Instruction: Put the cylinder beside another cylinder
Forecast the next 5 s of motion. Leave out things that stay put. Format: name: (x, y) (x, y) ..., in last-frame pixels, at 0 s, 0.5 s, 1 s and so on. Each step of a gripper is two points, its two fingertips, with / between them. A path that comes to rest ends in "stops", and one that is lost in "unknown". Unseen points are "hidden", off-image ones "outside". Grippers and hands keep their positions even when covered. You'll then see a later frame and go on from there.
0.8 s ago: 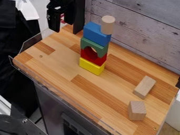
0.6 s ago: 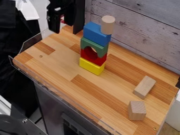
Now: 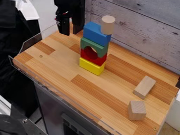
wooden cylinder: hidden hidden hidden hidden hidden hidden (84, 23) (87, 9) (89, 3) (90, 9) (91, 15)
black robot gripper: (66, 34)/(77, 25) (70, 36)/(81, 28) (77, 42)/(89, 33) (81, 45)/(92, 36) (81, 39)/(92, 31) (80, 32)/(91, 24) (80, 24)/(89, 18) (83, 10)/(92, 7) (86, 5)/(95, 2) (87, 11)/(96, 7) (88, 17)/(98, 11)

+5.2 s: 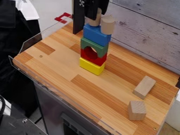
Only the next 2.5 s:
wooden cylinder: (94, 17) (97, 21) (97, 22) (97, 22) hidden (97, 22)
black robot gripper: (92, 19)/(102, 13) (95, 22)/(109, 13) (91, 20)/(104, 11) (80, 3)/(93, 5) (94, 22)/(114, 17) (108, 51)/(131, 42)

